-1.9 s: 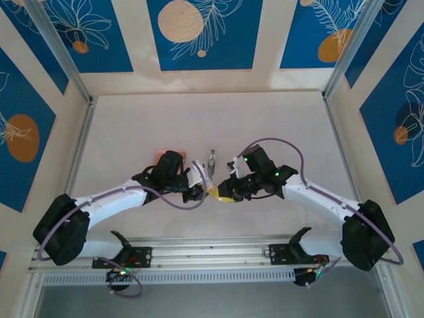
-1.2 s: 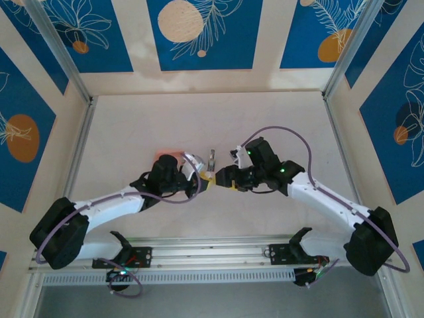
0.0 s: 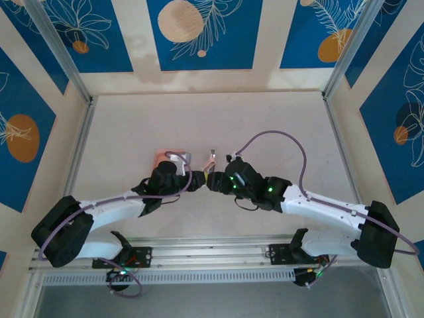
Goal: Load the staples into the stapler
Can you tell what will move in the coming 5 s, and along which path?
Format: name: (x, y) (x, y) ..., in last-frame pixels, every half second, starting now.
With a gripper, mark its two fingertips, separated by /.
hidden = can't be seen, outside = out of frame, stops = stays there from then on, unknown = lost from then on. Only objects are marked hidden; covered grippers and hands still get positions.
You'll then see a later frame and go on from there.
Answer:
pink stapler: (207, 172) (207, 172) (211, 172) (221, 170) (230, 169) (225, 164) stops
robot's left gripper: (205, 176)/(207, 176) (206, 175)/(208, 175) (207, 175)/(209, 175) (189, 174)/(203, 174) (171, 175)/(190, 176) (168, 179)/(187, 179) (172, 179)/(190, 178) (178, 179)/(195, 181) (182, 184)/(199, 187) (190, 187)/(205, 189) (176, 171)/(194, 171)
robot's right gripper: (210, 179)/(223, 180) (209, 166)/(222, 169) (206, 163)/(211, 164) (226, 158)/(230, 159) (228, 161)/(232, 162) (223, 158)/(228, 158) (222, 159)/(233, 159) (226, 157)/(239, 159) (221, 162)/(235, 163) (215, 160)/(228, 161) (199, 161)/(211, 157)

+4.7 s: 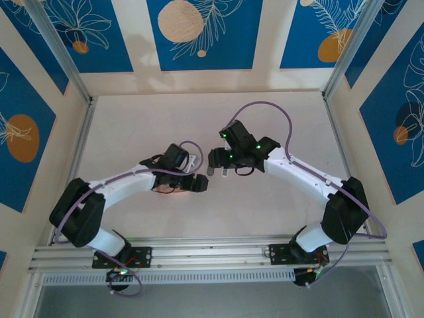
strip of staples: hidden hidden (178, 178) hidden hidden (177, 180) hidden hidden hidden hidden (237, 200)
robot's left gripper: (190, 184)/(206, 186) (160, 168)/(179, 165) (139, 173)/(156, 162) (138, 175)/(152, 161) (137, 174)/(150, 160) (137, 175)/(150, 161) (137, 176)/(150, 161) (136, 170)/(150, 159) (149, 167)/(164, 160) (170, 165)/(187, 165) (178, 167)/(195, 168)
robot's right gripper: (212, 161)/(225, 160) (190, 162)/(202, 157) (178, 174)/(188, 168) (174, 177)/(181, 171) (174, 180)/(180, 174) (175, 181)/(180, 176) (178, 179)/(180, 177) (177, 174)/(180, 172) (190, 171)/(193, 169) (218, 183)/(221, 182) (235, 197)/(237, 197)

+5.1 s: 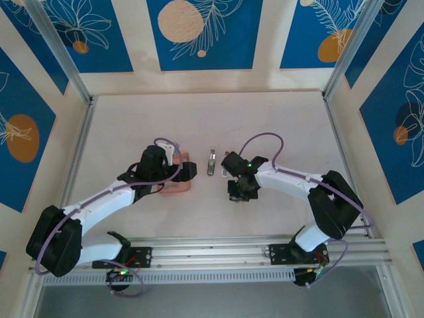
strip of staples: (237, 200) (238, 202) (238, 203) (238, 204) (238, 204) (239, 203) (241, 199) hidden hidden hidden (212, 168)
robot's left gripper: (178, 167)/(196, 168) (178, 166)/(195, 167) (177, 166)/(195, 167) (177, 168)/(195, 168) (178, 167)/(195, 167) (178, 167)/(195, 167) (177, 167)/(195, 167) (169, 163)/(189, 164) (166, 156)/(187, 160) (163, 157)/(184, 160) (160, 158)/(181, 160)
robot's right gripper: (236, 198)/(239, 198) (238, 203)/(241, 203) (231, 195)/(239, 195) (234, 198)/(241, 199) (235, 200)/(242, 201) (237, 203)/(242, 203) (239, 200)/(242, 200) (233, 183)/(236, 183) (224, 170)/(227, 170) (218, 164)/(221, 164) (212, 164)/(214, 164)

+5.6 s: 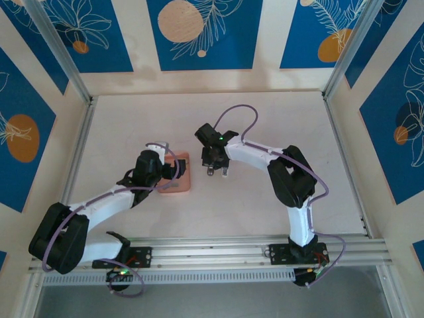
robot's left gripper: (160, 158)/(181, 160) (159, 158)/(181, 160) (159, 158)/(181, 160) (159, 158)/(181, 160) (159, 158)/(181, 160) (159, 158)/(181, 160) (160, 157)/(181, 159) (163, 159)/(184, 160) (168, 170)/(186, 170) (176, 180)/(193, 181) (185, 182)/(201, 184)
robot's right gripper: (210, 163)/(213, 163) (210, 163)/(212, 163) (210, 162)/(213, 163) (211, 164)/(213, 164) (210, 166)/(212, 167) (209, 167)/(214, 167) (208, 161)/(214, 162) (214, 168)/(221, 168) (219, 171)/(227, 172) (222, 173)/(230, 174) (225, 175)/(233, 176)

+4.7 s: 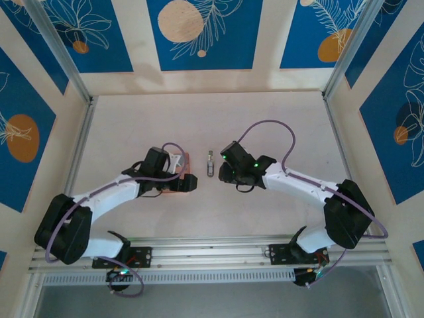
robot's left gripper: (180, 182)/(197, 184) (189, 182)/(205, 185) (196, 185)/(210, 189) (193, 176)/(208, 182) (158, 167)/(175, 165) (143, 178)/(158, 167) (138, 181)/(152, 166) (135, 185)/(147, 170) stops
robot's right gripper: (224, 174)/(231, 175) (226, 174)/(234, 175) (228, 175)/(236, 176) (221, 172)/(229, 173) (192, 166)/(201, 165) (174, 167)/(182, 164) (169, 165)/(176, 167) (165, 172)/(170, 175) (164, 174)/(169, 177) (166, 173)/(171, 176) (168, 175)/(173, 177)

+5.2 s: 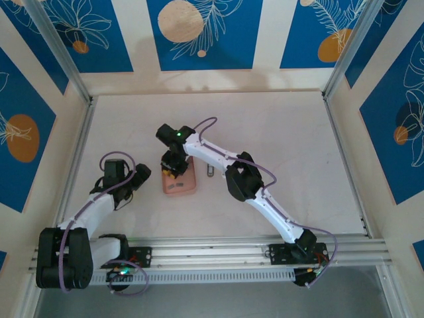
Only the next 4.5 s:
pink tray of staples: (178, 174) (180, 173) (180, 173) (180, 173) (180, 173) (180, 173) (180, 173) (176, 179) (176, 184) (176, 186)
robot's left gripper: (133, 187)/(147, 172) (135, 182)/(148, 169) (147, 167)/(161, 158) (166, 145)/(178, 151) (176, 148)/(183, 158) (179, 150)/(185, 159) (176, 153)/(181, 160) (166, 162)/(171, 168) (160, 169)/(167, 175) (155, 159)/(168, 163)
robot's right gripper: (168, 175)/(171, 177) (168, 175)/(173, 177) (179, 169)/(186, 171) (200, 175)/(207, 177) (210, 179)/(217, 181) (211, 178)/(219, 180) (213, 179)/(220, 181) (212, 178)/(219, 180) (206, 179)/(214, 181) (195, 185)/(204, 190)

